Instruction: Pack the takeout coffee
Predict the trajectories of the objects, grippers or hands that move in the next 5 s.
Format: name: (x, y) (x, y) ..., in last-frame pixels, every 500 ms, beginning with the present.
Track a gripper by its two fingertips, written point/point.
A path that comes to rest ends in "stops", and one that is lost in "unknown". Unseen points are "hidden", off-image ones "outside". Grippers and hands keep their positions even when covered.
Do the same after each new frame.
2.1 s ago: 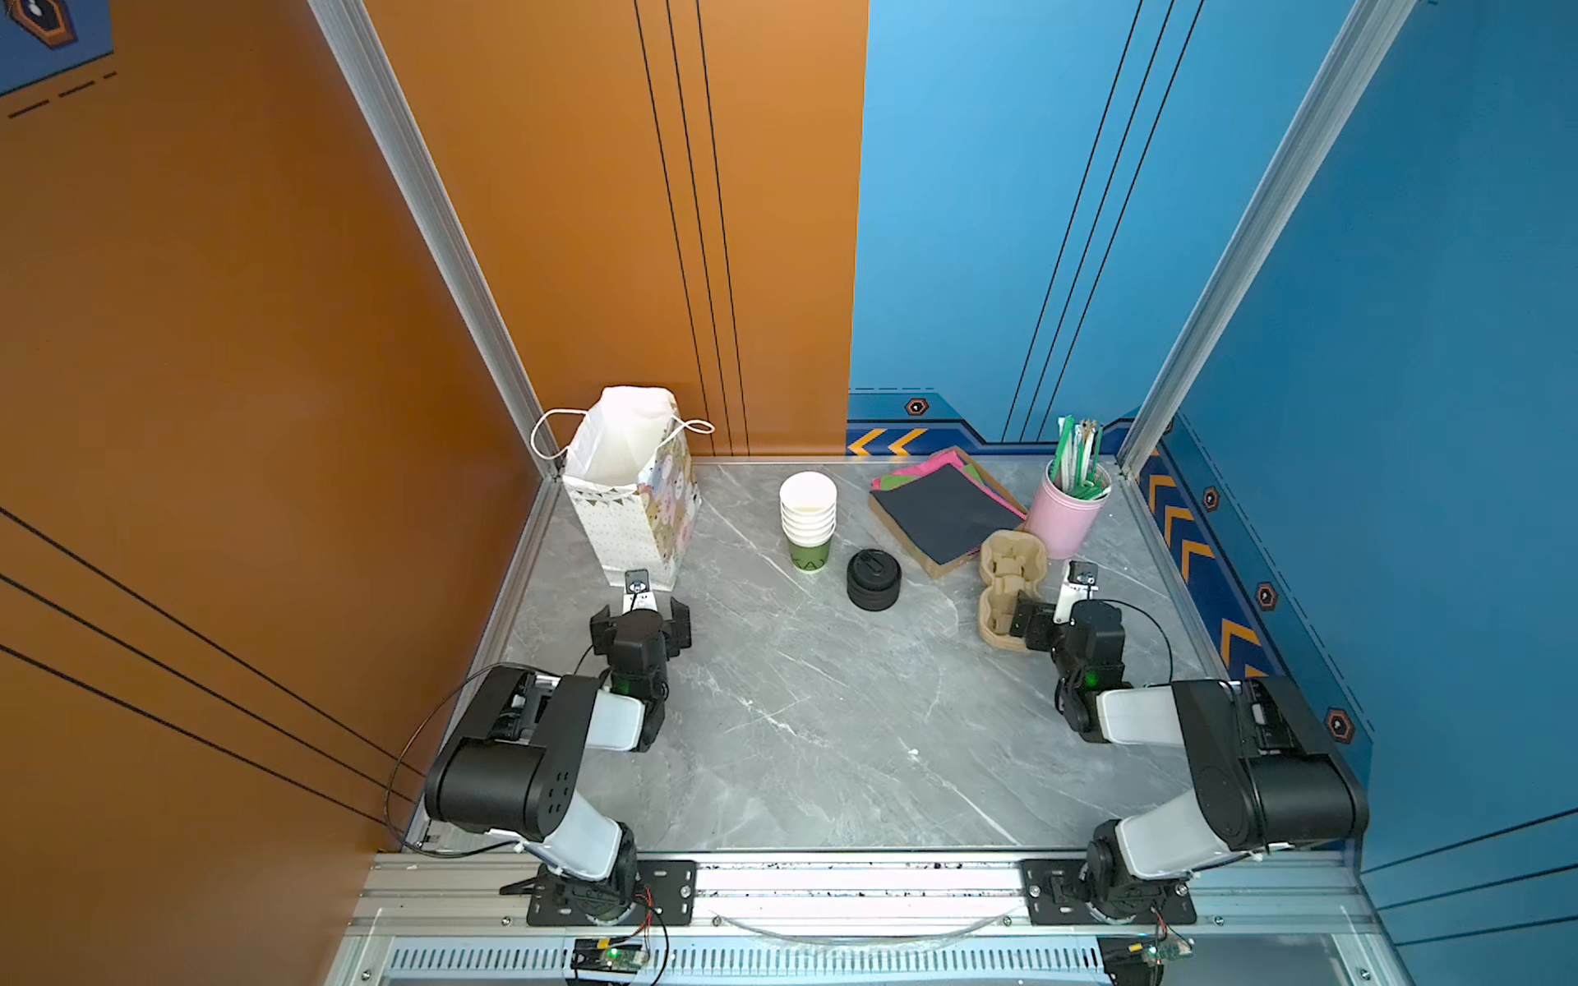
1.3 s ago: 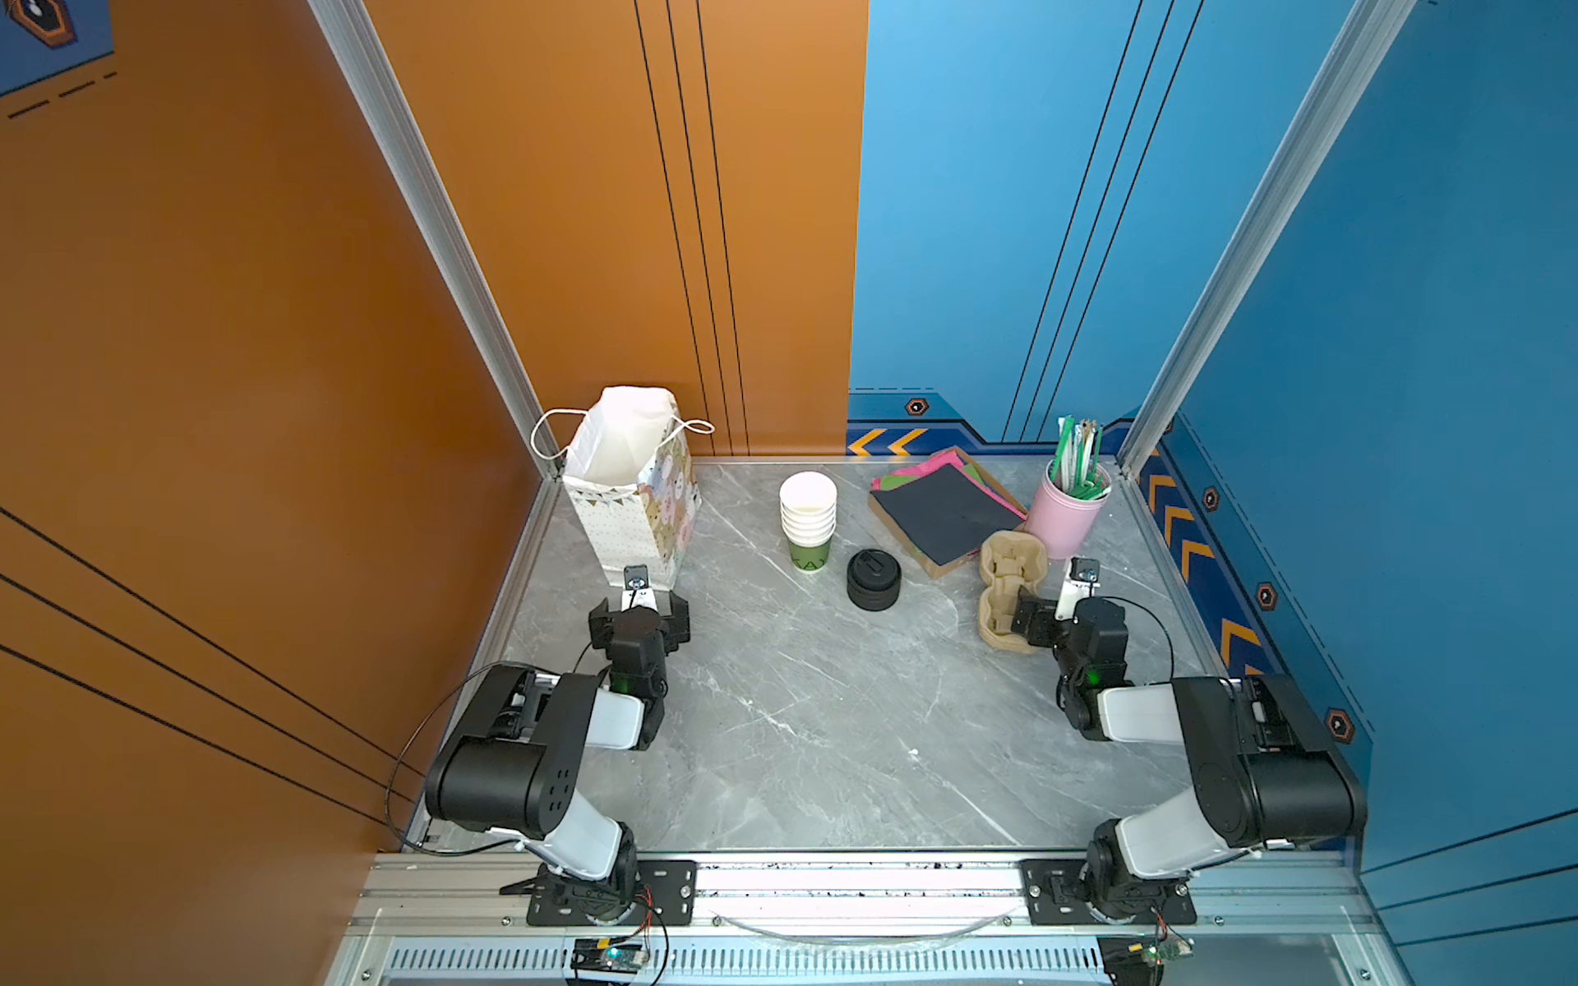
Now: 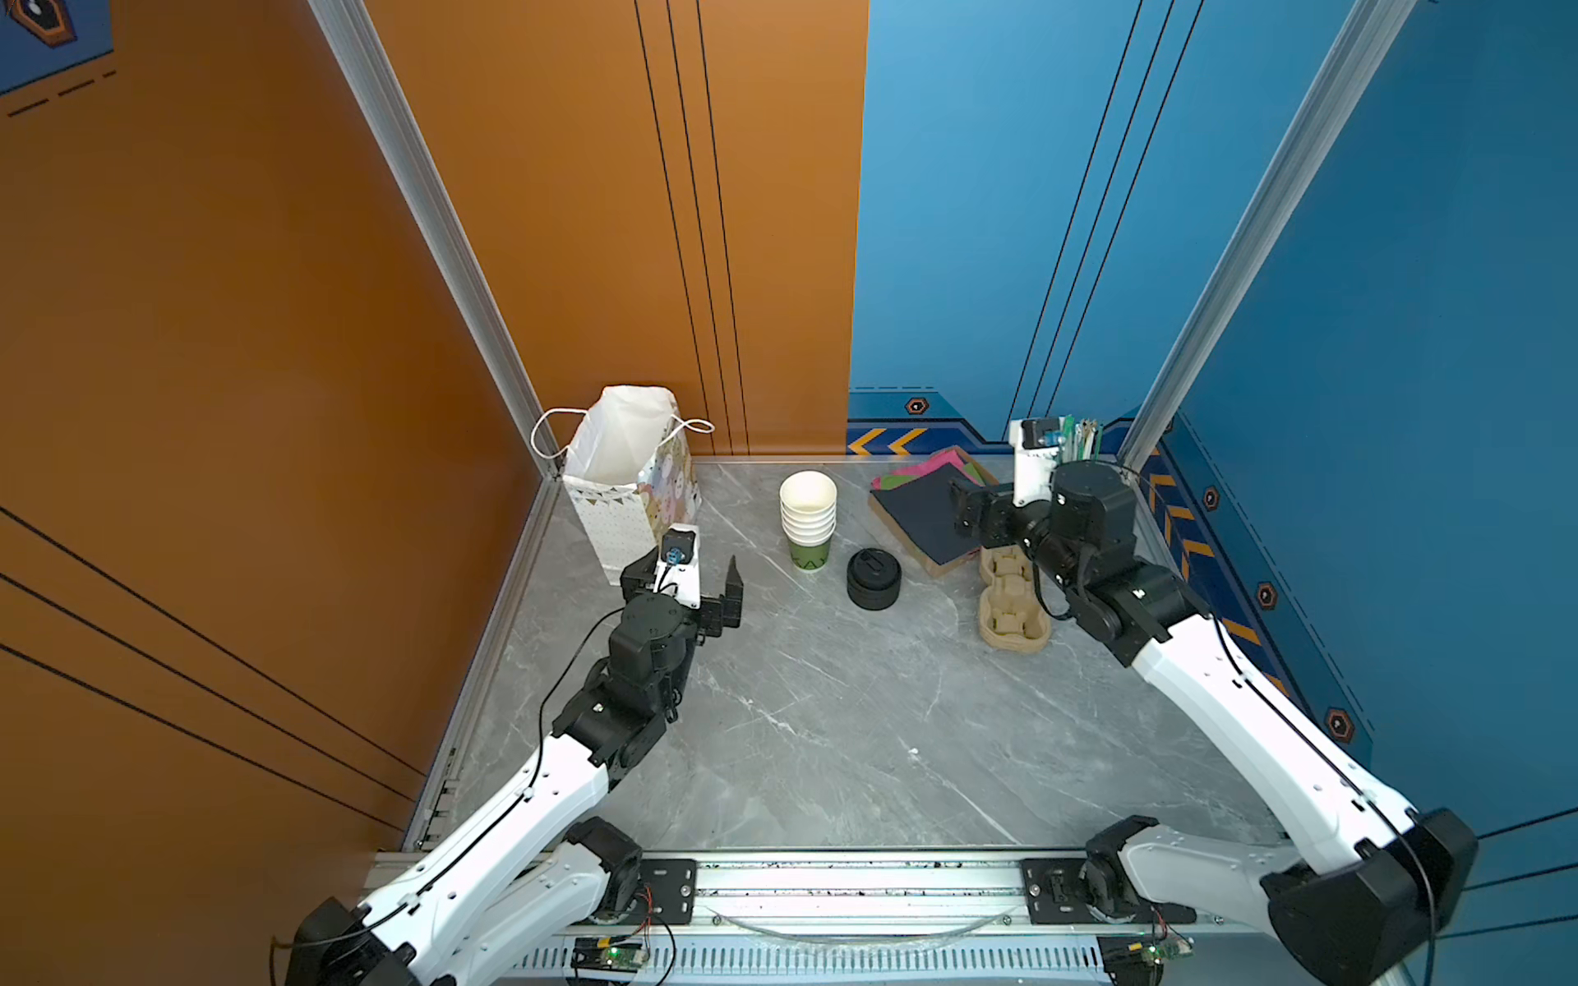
white paper cup: (806, 508) (806, 508) (806, 508) (806, 508) (808, 506) (806, 497) (812, 473) (838, 465) (863, 636) (851, 663) (838, 690)
robot's left gripper: (661, 550)/(731, 558) (697, 584)/(757, 602) (704, 589)/(763, 605) (704, 594)/(762, 608) (703, 597)/(761, 611) (702, 597)/(761, 610) (702, 597)/(761, 610) (701, 595)/(760, 609) (705, 597)/(763, 612) (714, 599)/(772, 616) (717, 602)/(774, 619)
robot's right gripper: (951, 483)/(1019, 474) (844, 465)/(881, 461) (825, 483)/(843, 482) (827, 487)/(838, 487) (833, 487)/(835, 487) (834, 478)/(835, 478) (836, 450)/(838, 450) (876, 432)/(878, 432) (886, 606)/(887, 605) (869, 641)/(870, 641) (857, 660)/(858, 659)

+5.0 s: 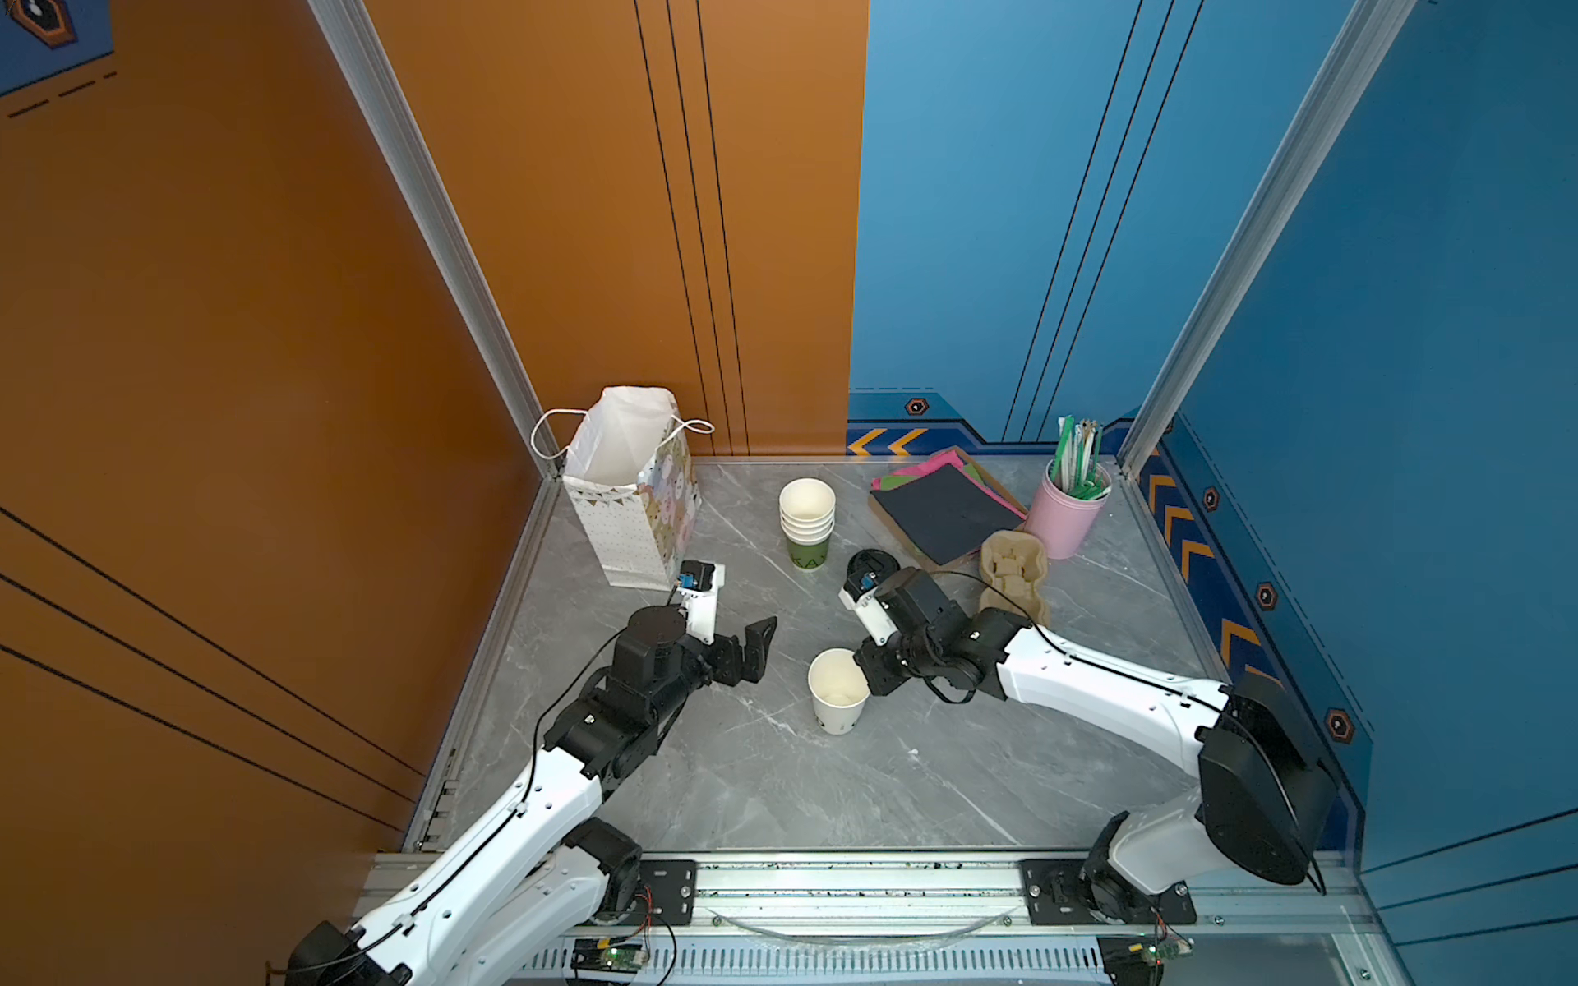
black cup lid: (873, 569) (873, 569) (873, 569) (873, 569) (873, 569) (873, 569) (875, 567) (875, 562) (873, 550) (863, 565) (846, 638)
robot's right gripper: (857, 660)/(858, 659) (840, 663)/(869, 643) (848, 556)/(903, 532) (857, 563)/(904, 539) (853, 573)/(896, 548) (854, 576)/(893, 553) (857, 576)/(890, 556) (858, 570)/(889, 552) (857, 556)/(889, 537) (849, 567)/(881, 542) (830, 655)/(858, 620)

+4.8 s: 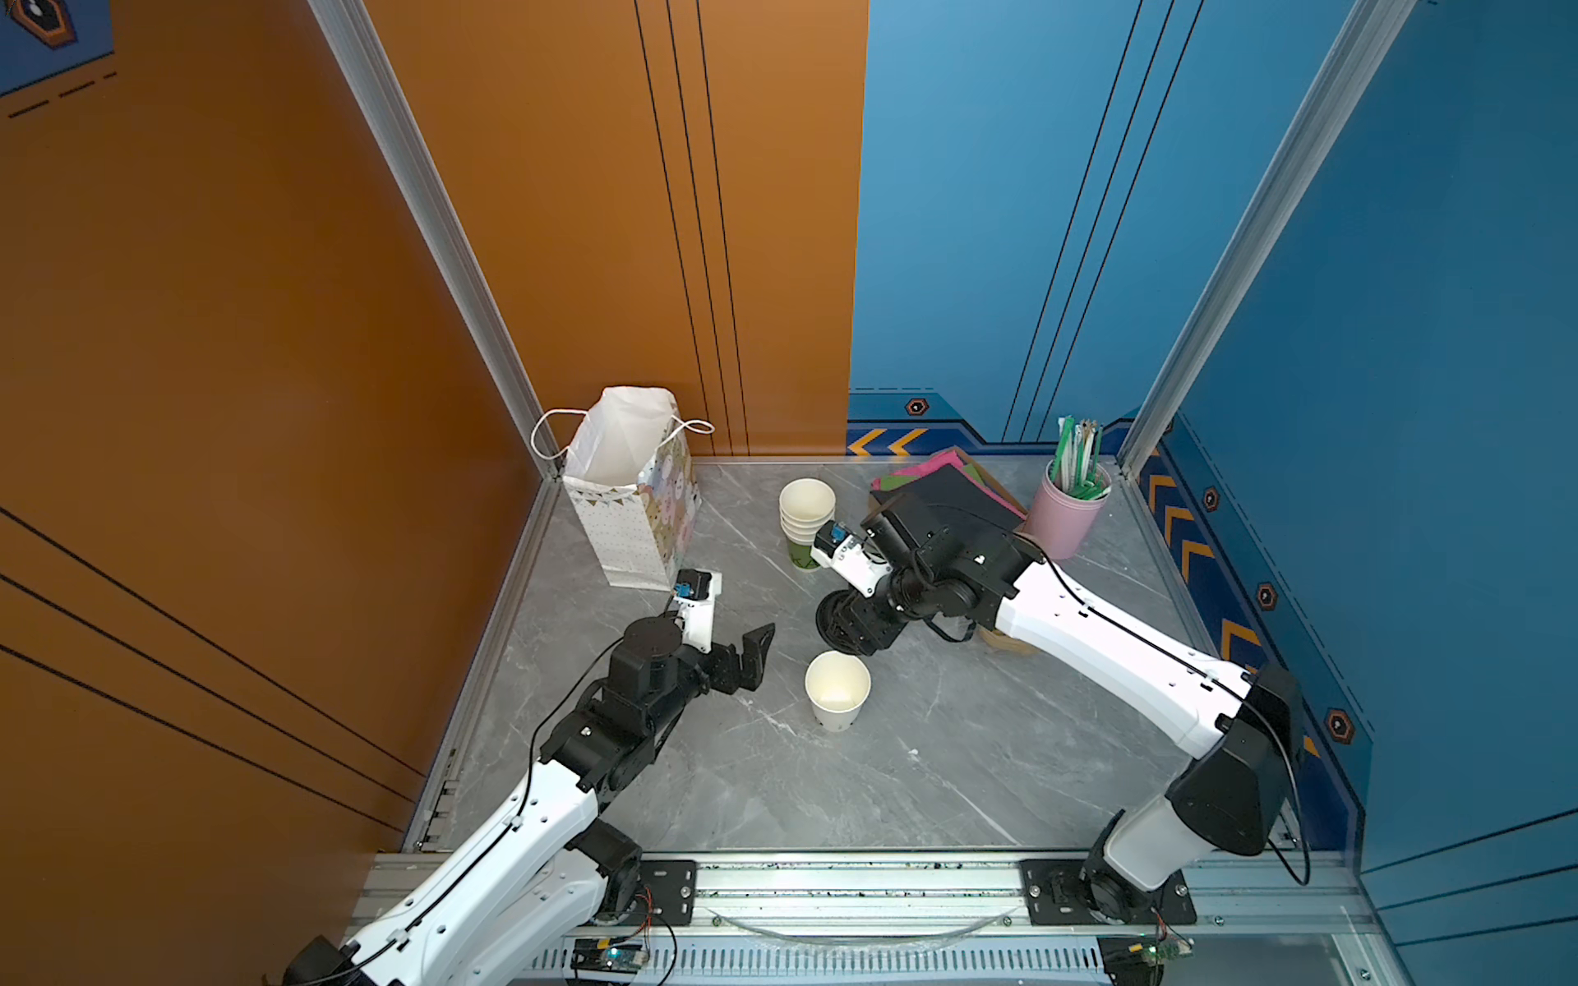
black cup lid: (846, 621) (846, 663) (842, 668) (838, 676) stops
robot's right gripper: (833, 632)/(862, 599) (833, 677)/(860, 642) (830, 681)/(857, 647) (824, 689)/(850, 655) stops

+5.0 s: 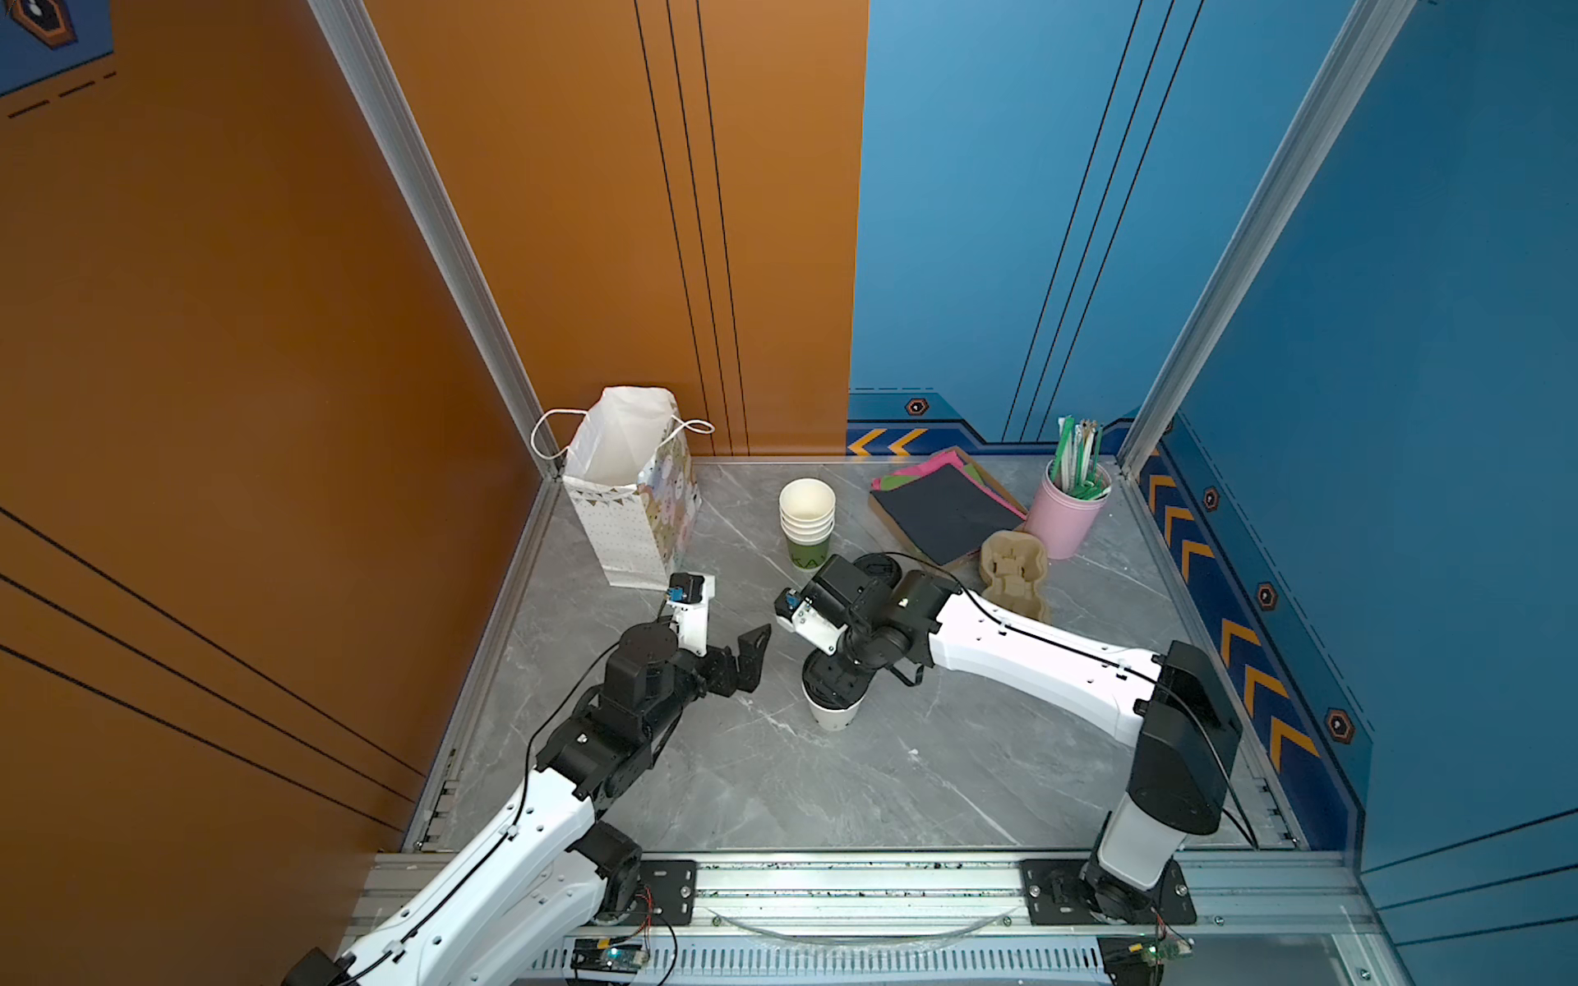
robot's left gripper: (711, 611)/(768, 626) (711, 612)/(768, 627) (712, 614)/(768, 628) (711, 614)/(768, 628) (710, 614)/(767, 629) (712, 614)/(768, 628) (713, 614)/(770, 627) (713, 614)/(770, 627) (712, 614)/(769, 626) (712, 614)/(768, 625) (738, 636)/(775, 638)

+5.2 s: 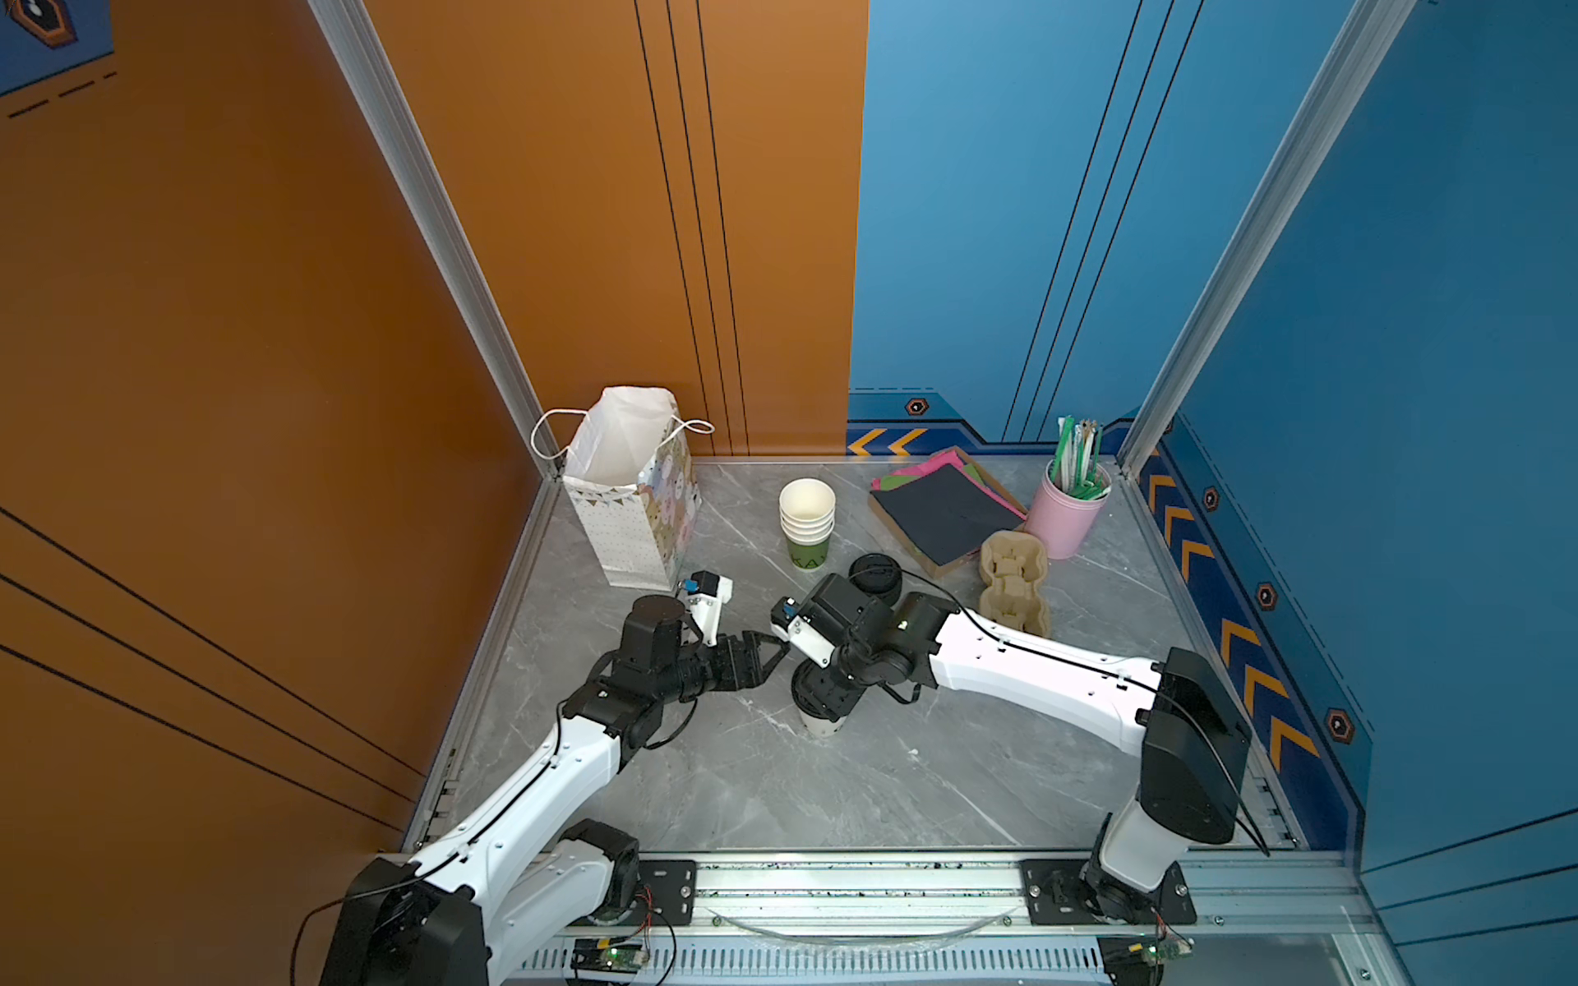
robot's left gripper: (755, 643)/(787, 642) (781, 658)/(809, 657) (782, 661)/(811, 661) (780, 665)/(810, 665) (778, 663)/(808, 664) (777, 663)/(808, 665) (776, 664)/(807, 665) (776, 663)/(807, 664) (776, 663)/(808, 666) (776, 654)/(811, 657) (768, 634)/(803, 635)
robot's right gripper: (809, 705)/(835, 670) (808, 703)/(834, 668) (808, 703)/(834, 668) (807, 700)/(833, 665) (804, 699)/(833, 663) (804, 699)/(834, 662) (803, 698)/(836, 660) (804, 697)/(837, 660) (806, 695)/(843, 654) (807, 694)/(852, 646) (828, 663)/(878, 626)

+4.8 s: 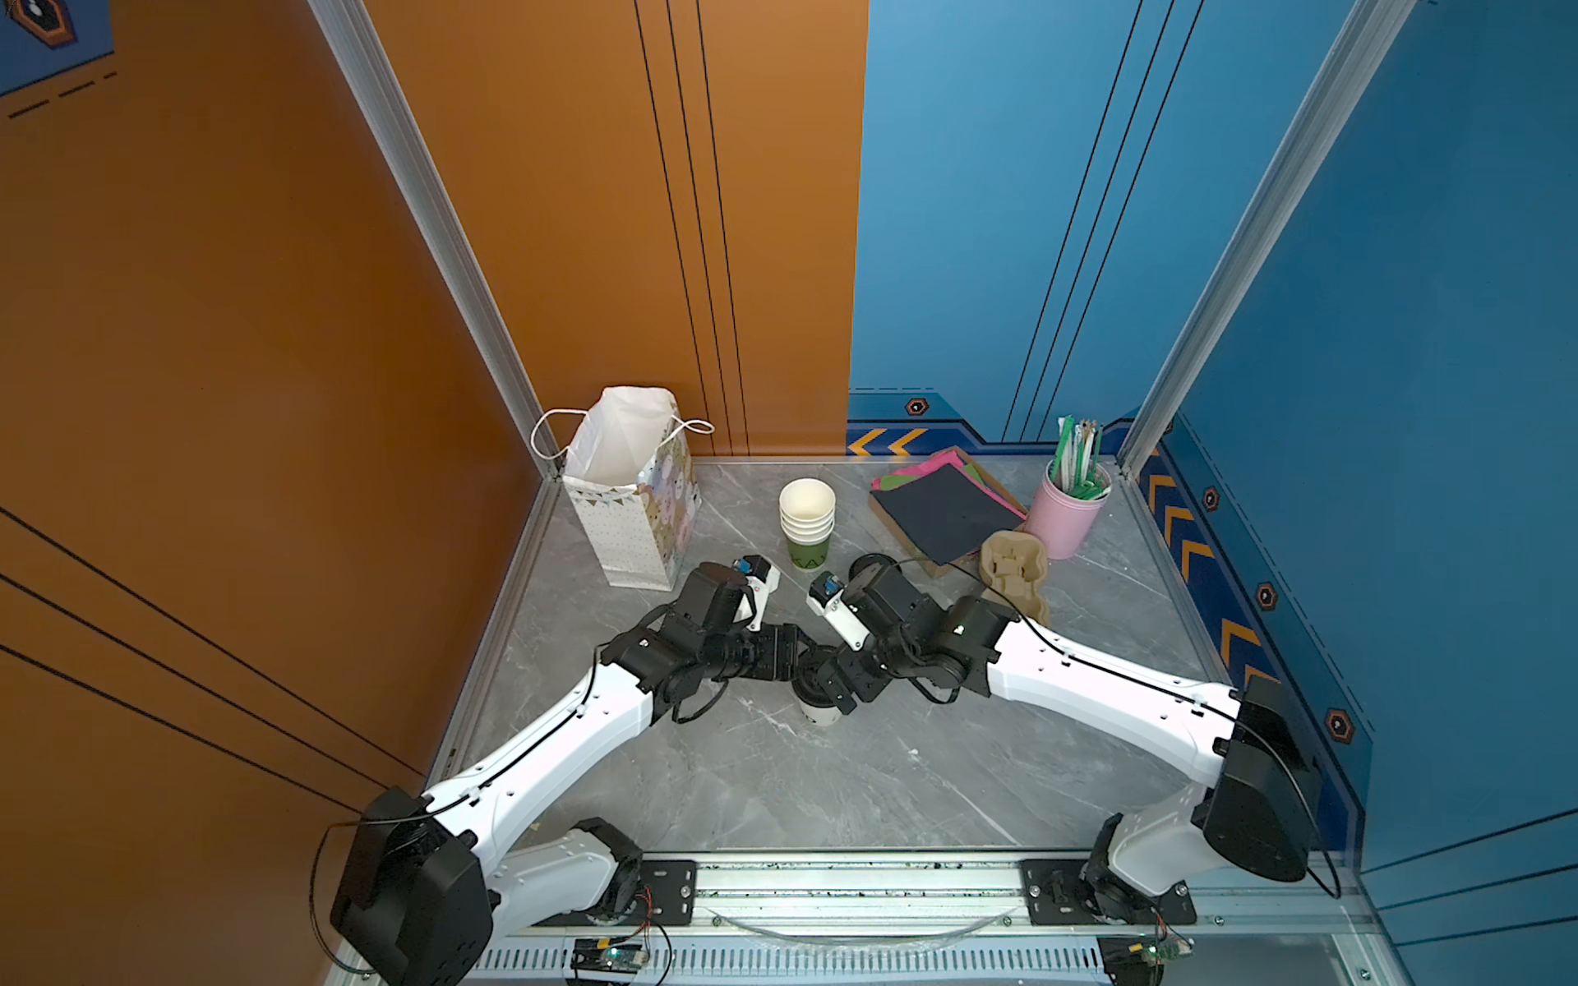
robot's left gripper: (777, 639)/(815, 643) (763, 657)/(792, 654) (770, 664)/(795, 660) (773, 667)/(795, 664) (776, 665)/(796, 664) (779, 661)/(798, 661) (767, 658)/(795, 658) (774, 659)/(803, 661) (779, 682)/(808, 685) stops
robot's right gripper: (816, 683)/(863, 637) (827, 656)/(881, 627) (826, 663)/(881, 635) (826, 663)/(881, 635) (827, 663)/(881, 636) (827, 664)/(881, 637) (825, 660)/(878, 633) (820, 635)/(873, 607) stops

